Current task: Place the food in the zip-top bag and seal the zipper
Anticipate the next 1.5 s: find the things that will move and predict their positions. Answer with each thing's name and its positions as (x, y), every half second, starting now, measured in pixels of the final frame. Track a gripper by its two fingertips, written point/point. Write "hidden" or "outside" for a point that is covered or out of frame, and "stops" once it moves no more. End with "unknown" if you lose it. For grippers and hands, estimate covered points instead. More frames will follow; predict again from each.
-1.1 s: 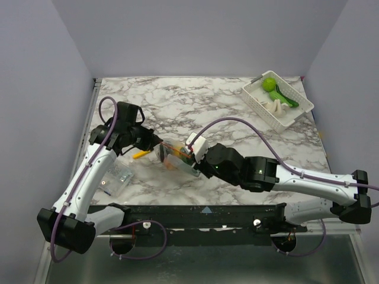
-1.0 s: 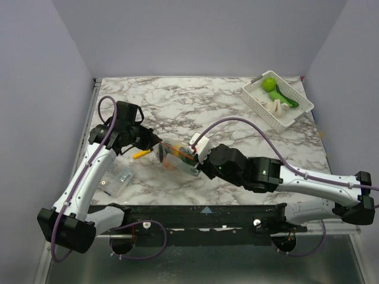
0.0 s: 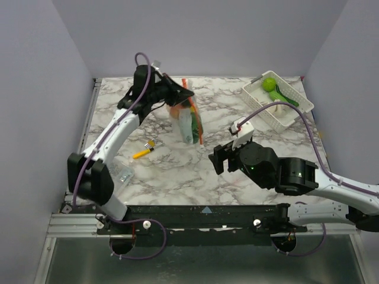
clear zip-top bag with food: (187, 116) (204, 122) (210, 132) (213, 138)
robot's left gripper: (193, 92)/(193, 92) (231, 102)/(231, 102) (194, 129)/(203, 120) (162, 113)/(179, 107)
robot's right gripper: (210, 155)/(228, 145) (213, 150)/(232, 143) (212, 151)/(232, 145) (218, 141)/(242, 136)

